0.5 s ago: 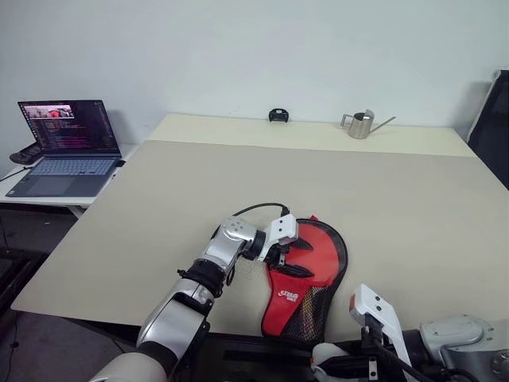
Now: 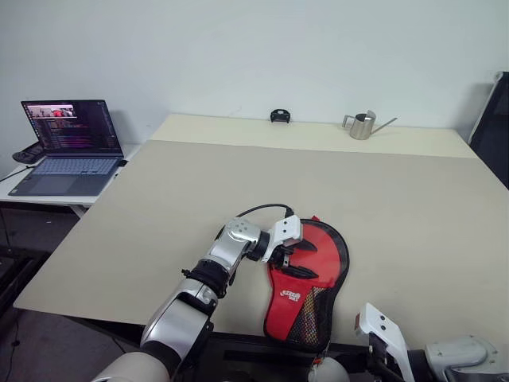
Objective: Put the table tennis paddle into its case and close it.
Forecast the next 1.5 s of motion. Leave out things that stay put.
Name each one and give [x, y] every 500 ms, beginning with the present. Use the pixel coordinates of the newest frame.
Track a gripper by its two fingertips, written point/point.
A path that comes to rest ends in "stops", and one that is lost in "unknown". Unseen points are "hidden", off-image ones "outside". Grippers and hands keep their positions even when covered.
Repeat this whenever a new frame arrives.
gray ball zipper pull: [328, 373] [330, 363] [319, 361] [324, 360]
left gripper: [317, 251]/[319, 276] [320, 251]/[322, 276] [291, 241]/[296, 265] [251, 226]/[260, 249]
right gripper: [328, 359]/[326, 380] [338, 347]/[332, 376] [353, 255]/[344, 272] [357, 216]/[347, 230]

